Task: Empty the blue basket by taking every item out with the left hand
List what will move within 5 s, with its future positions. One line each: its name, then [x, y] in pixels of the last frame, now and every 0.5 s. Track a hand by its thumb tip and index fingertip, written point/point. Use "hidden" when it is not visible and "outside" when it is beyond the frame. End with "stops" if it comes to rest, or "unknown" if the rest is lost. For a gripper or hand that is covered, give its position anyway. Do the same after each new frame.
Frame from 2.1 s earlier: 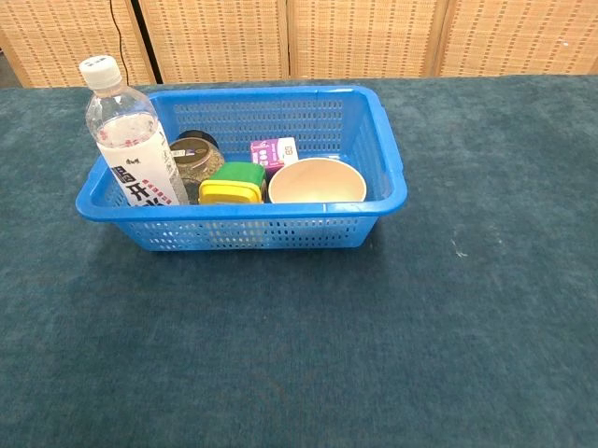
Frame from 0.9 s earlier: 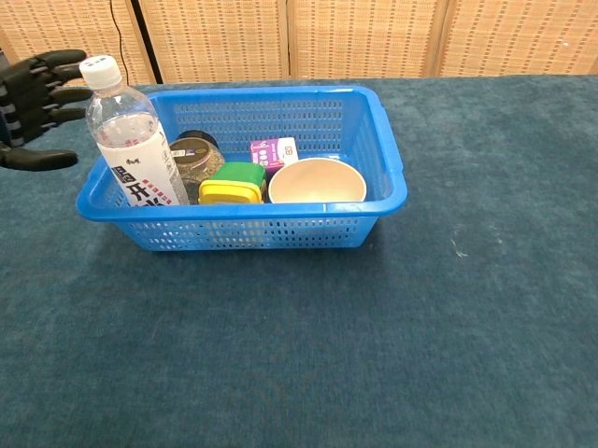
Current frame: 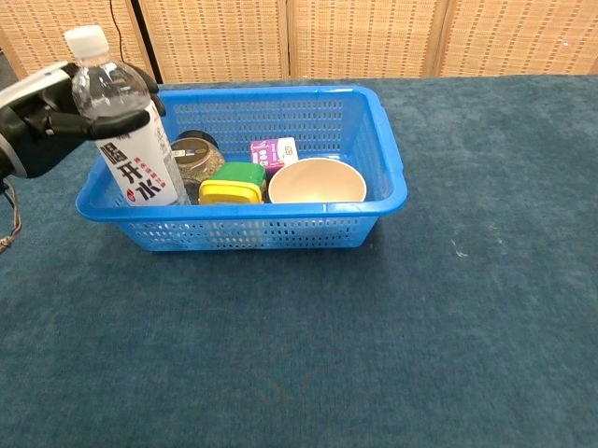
clear water bottle with white label: [129, 124] [45, 15] [3, 77] [23, 106] [35, 128] stops
green container with yellow lid: [233, 193] [233, 193] [233, 193] [233, 193] [233, 193] [233, 193] [233, 193] [233, 193] [233, 193] [233, 194] [226, 161]
left robot hand: [148, 117]/[156, 90] outside outside [16, 63]/[27, 39] [0, 84]/[4, 35] outside [131, 134]/[191, 42] [168, 173]/[222, 92] [194, 206]/[248, 132] [204, 206]/[252, 151] [202, 169]/[233, 128]

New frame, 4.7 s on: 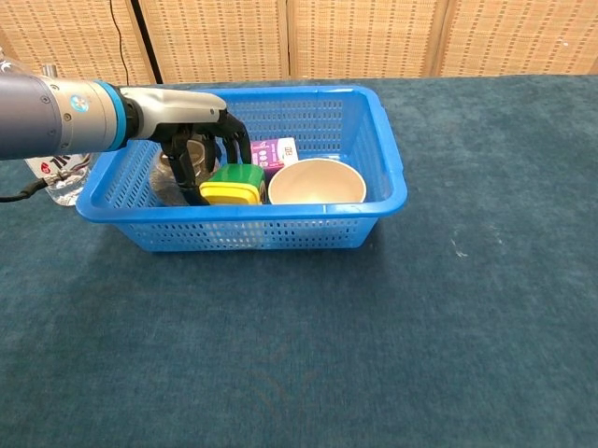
green container with yellow lid: [233, 194] [220, 133] [193, 67] [77, 128] [10, 194] [18, 243] [23, 248] stops
left robot hand: [207, 204]/[248, 163] [197, 139]/[221, 96] [172, 70]/[177, 26] [64, 131]/[70, 79] [0, 190]/[10, 123] [0, 179]/[35, 83] [90, 148]/[158, 34] [183, 154]/[239, 55] [250, 155]/[290, 73] [297, 173]/[319, 141] [319, 175]/[334, 153]

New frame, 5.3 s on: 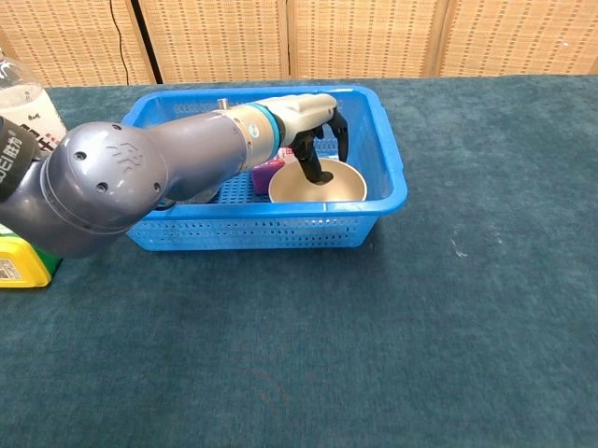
beige bowl: [317, 190] [315, 188] [323, 183] [315, 107] [187, 68] [71, 155] [35, 214] [57, 264] [95, 287] [84, 294] [84, 294]
left robot hand: [332, 176]/[343, 161] [343, 165]/[348, 164] [349, 156]/[354, 154] [345, 67]/[351, 63] [229, 21]/[235, 21] [121, 112]/[129, 115] [94, 172]/[101, 176] [84, 237]/[131, 192] [102, 241]/[195, 127] [166, 148]/[229, 47] [248, 172]/[290, 94]

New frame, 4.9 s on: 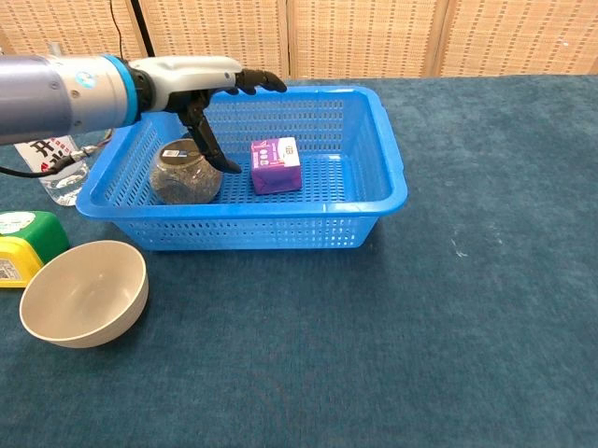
purple and white packet: [276, 166] [276, 166] [276, 166] [278, 172] [292, 143] [239, 19] hidden hidden hidden [37, 115] [36, 112]
left robot hand: [240, 170]/[285, 90] [279, 181]/[312, 111] [290, 191]/[319, 125] [303, 185]/[312, 161] [320, 153]/[323, 127] [273, 22]/[276, 0] outside outside outside [21, 37]/[61, 0] [67, 10]/[121, 0]

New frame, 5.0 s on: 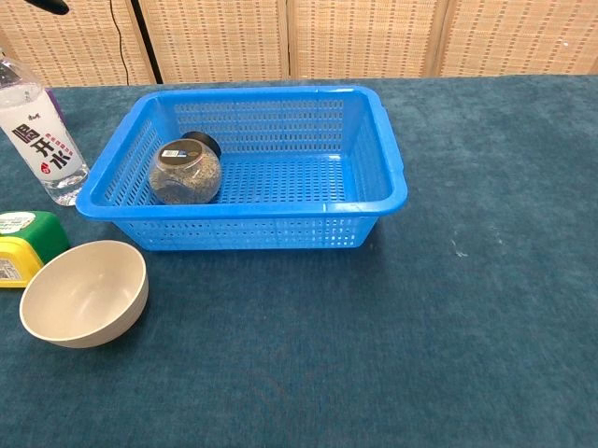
round spice jar with black lid: [186, 169] [186, 169] [186, 169] [190, 165] [189, 161] [197, 131] [231, 58] [289, 117] [315, 252] [335, 287] [340, 280]
left robot hand: [67, 10]/[121, 0] [182, 141]/[245, 43] [202, 177]/[241, 95] [201, 183]/[231, 112] [205, 189]/[228, 133] [216, 159]/[235, 106] [245, 100]/[285, 23] [272, 192]/[371, 89] [274, 319]/[397, 252] [276, 328]/[428, 244] [237, 253]/[369, 133]

